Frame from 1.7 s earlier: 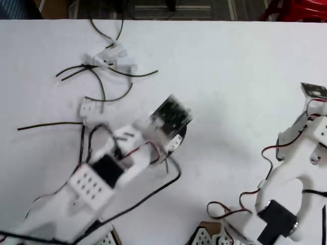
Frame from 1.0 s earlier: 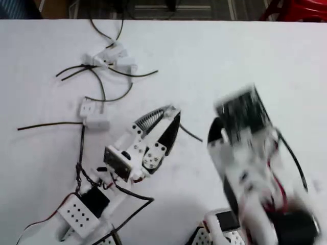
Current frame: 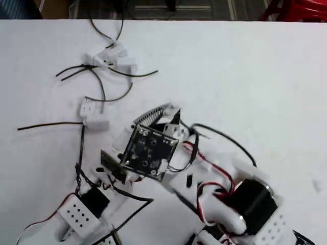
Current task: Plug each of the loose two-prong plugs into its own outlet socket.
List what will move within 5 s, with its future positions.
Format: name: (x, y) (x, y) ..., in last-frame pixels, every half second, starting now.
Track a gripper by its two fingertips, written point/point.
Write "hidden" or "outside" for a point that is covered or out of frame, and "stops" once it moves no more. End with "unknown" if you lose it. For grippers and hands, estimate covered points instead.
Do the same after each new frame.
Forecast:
white two-prong plug with black cord: (172, 109) (171, 111) (165, 109) (141, 90) (50, 106) hidden (7, 165) (7, 165) (5, 163) (5, 165) (4, 168)
white outlet socket with black cord: (97, 122) (97, 122) (97, 122) (97, 122) (97, 122) (97, 122) (97, 122) (92, 122) (136, 119) (137, 120) (139, 121)
small white plug with curved black cord: (102, 107) (102, 107) (102, 107) (102, 107) (102, 107) hidden hidden hidden (130, 105) hidden (136, 110)
left gripper: (169, 104)/(180, 109) (167, 106)/(178, 111) (160, 105)/(170, 110) (135, 92)/(146, 94) (46, 111)/(55, 108) (8, 156)/(15, 151) (3, 168)/(10, 163) (3, 168)/(10, 163) (2, 165)/(9, 159) (2, 168)/(8, 162) (1, 177)/(5, 171)
right gripper: (150, 127)/(156, 124) (160, 115)/(166, 109) (171, 104)/(178, 96) (187, 99)/(199, 85) (165, 93)/(175, 82) (113, 100)/(124, 90) (92, 115)/(107, 107) (88, 120)/(104, 113) (126, 108)/(139, 101) (98, 103)/(111, 95) (90, 117)/(103, 107)

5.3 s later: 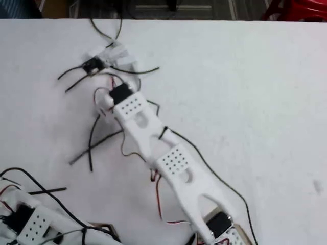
white outlet socket with black cord: (104, 104) (97, 107) (89, 111) (103, 112) (115, 108) (108, 92) (129, 88) (151, 83) (154, 83) (152, 85) (174, 86)
left gripper: (0, 184)/(3, 178) (0, 183)/(4, 177) (0, 182)/(5, 176) (0, 182)/(5, 176) (0, 182)/(5, 176) (0, 181)/(5, 175) (1, 178)/(6, 172) (1, 174)/(7, 169) stops
right gripper: (104, 113)/(117, 104) (98, 114)/(111, 105) (91, 116)/(104, 107) (101, 116)/(114, 107) (110, 112)/(123, 103) (108, 95)/(122, 85) (144, 91)/(157, 82) (180, 88)/(193, 78) (161, 90)/(175, 81) (148, 91)/(160, 83) (169, 91)/(182, 86)

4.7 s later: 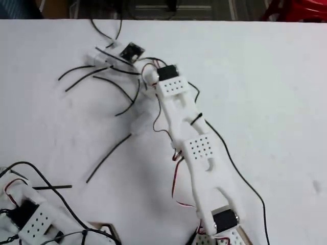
white two-prong plug with black cord: hidden (5, 167) (8, 165) (12, 161) (17, 158) (24, 153) (51, 123) (112, 107) (148, 111) (175, 113) hidden
white outlet socket with black cord: (151, 86) (189, 86) (198, 97) (187, 117) (176, 136) (170, 145) (190, 138) (191, 144) (194, 147) stops
left gripper: (1, 174)/(7, 168) (2, 172)/(8, 166) (5, 169)/(12, 163) (9, 166)/(16, 160) (14, 162)/(21, 157) (21, 157)/(29, 153) (47, 127)/(55, 124) (107, 110)/(115, 110) (143, 113)/(152, 114) (168, 114)/(177, 118) (167, 113)/(176, 118)
right gripper: (147, 90)/(158, 82) (183, 92)/(198, 88) (190, 105)/(207, 102) (178, 126)/(196, 122) (166, 147)/(184, 141) (164, 160)/(194, 153) (185, 144)/(206, 139) (186, 141)/(207, 134) (205, 119)/(225, 113) (209, 96)/(231, 88) (168, 88)/(189, 77)

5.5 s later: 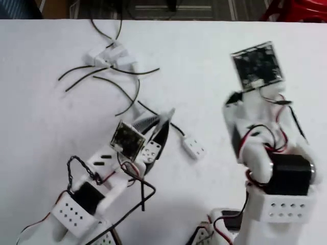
left gripper: (160, 116)/(170, 120) (161, 126)/(170, 130) (175, 137)/(182, 143) (186, 137)/(193, 143) (195, 146)/(202, 153) (197, 145)/(203, 152) (194, 141)/(200, 148) (195, 142)/(201, 148) (196, 142)/(203, 148) (196, 143)/(203, 149) (196, 146)/(203, 152)
right gripper: (234, 94)/(256, 87) (273, 141)/(291, 138) (297, 184)/(313, 181) (311, 210)/(324, 208) (308, 211)/(322, 210) (299, 212)/(314, 210) (294, 213)/(309, 211) stops

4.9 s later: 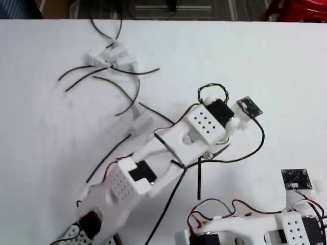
left gripper: (195, 146)/(202, 152) (198, 147)/(205, 153) (198, 146)/(206, 152) (198, 146)/(206, 151) (197, 145)/(206, 150) (143, 117)/(158, 121) (82, 104)/(101, 105) (43, 120)/(60, 116) (46, 135)/(61, 130) stops
right gripper: (292, 214)/(307, 212) (292, 214)/(307, 212) (292, 214)/(307, 212) (292, 214)/(307, 212) (292, 214)/(307, 212) (290, 211)/(305, 209) (287, 198)/(302, 195) (266, 172)/(281, 166) (215, 151)/(229, 142) (180, 145)/(194, 135) (176, 133)/(193, 123)

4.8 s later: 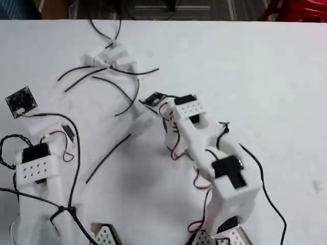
white outlet socket with black cord: (141, 123) (141, 123) (141, 123) (141, 123) (141, 123) (141, 123) (142, 123) (142, 123) (138, 127) (132, 130) (127, 132)
right gripper: (177, 150)/(194, 140) (175, 108)/(191, 99) (173, 95)/(189, 86) (166, 91)/(183, 82) (140, 97)/(160, 91) (134, 123)/(158, 116) (134, 118)/(158, 115) (134, 113)/(157, 113) (130, 119)/(153, 117) (124, 130)/(145, 122) (120, 140)/(132, 123)

